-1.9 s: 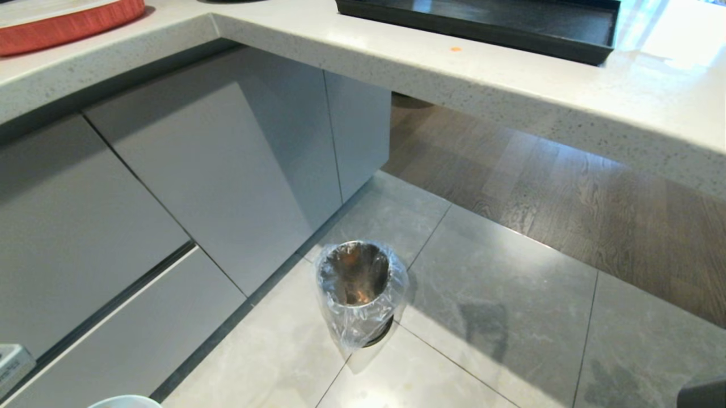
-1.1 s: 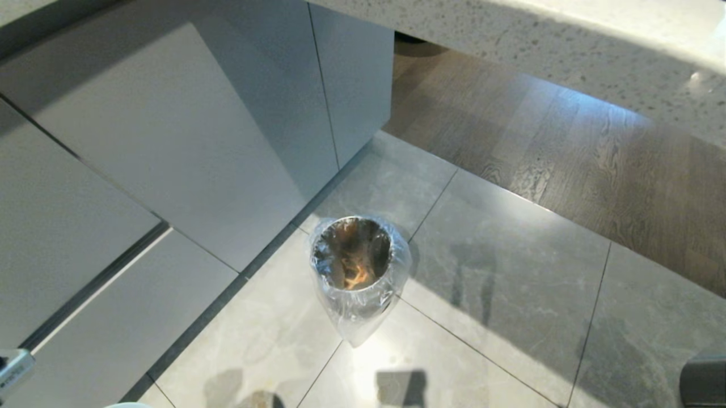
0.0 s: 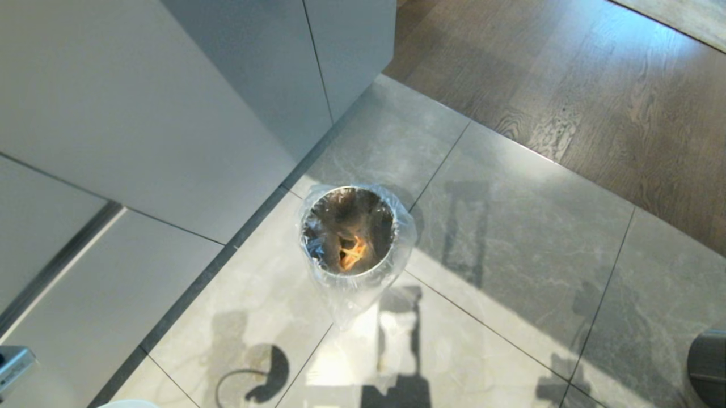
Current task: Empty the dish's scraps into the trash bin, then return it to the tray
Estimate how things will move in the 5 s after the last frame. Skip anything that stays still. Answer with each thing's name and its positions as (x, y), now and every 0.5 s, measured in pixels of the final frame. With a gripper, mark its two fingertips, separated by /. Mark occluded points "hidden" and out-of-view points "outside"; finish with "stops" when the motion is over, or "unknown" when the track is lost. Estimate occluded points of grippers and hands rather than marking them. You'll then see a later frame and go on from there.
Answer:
light blue bowl: (110, 407) (112, 407) (113, 407) (120, 393) (133, 362) (205, 320) (263, 279) (307, 235) (336, 213) (346, 200) (347, 185)
robot's left gripper: outside outside outside (77, 407)/outside (104, 344)/(107, 345) (184, 295)/(186, 297) (247, 252)/(249, 253) (298, 201)/(300, 203) (337, 191)/(338, 193) (349, 178)/(349, 180) (363, 164)/(362, 166)

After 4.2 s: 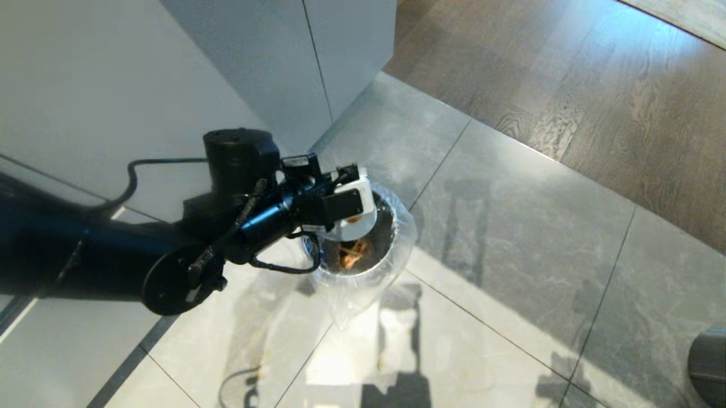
light blue bowl: (345, 210) (346, 194) (348, 179) (356, 172) (354, 178) (355, 179) (353, 179) (349, 175) (329, 178) (260, 222) (203, 314)
robot's left gripper: (344, 179)/(345, 181) (351, 176)/(351, 179) (366, 156)/(365, 157) (375, 154)/(374, 156) (372, 163)/(371, 165) (372, 161)/(371, 163) (370, 160)/(370, 162) (368, 158)/(368, 160) (355, 155)/(354, 157) (261, 182)/(261, 184) (191, 299)/(192, 302)

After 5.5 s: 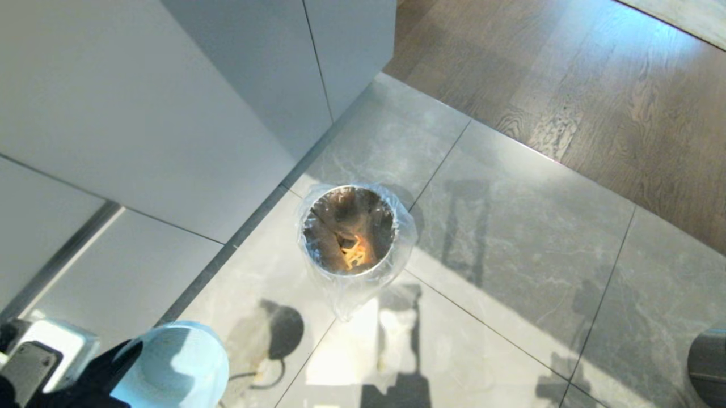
light blue bowl: (169, 374) (155, 406) (116, 407) (101, 407) (105, 407) (110, 407) (110, 407) (110, 407) (110, 407) (109, 407) (97, 407)
robot's left gripper: (138, 347)/(142, 349) (132, 404)/(135, 404) outside outside outside outside outside outside outside outside outside

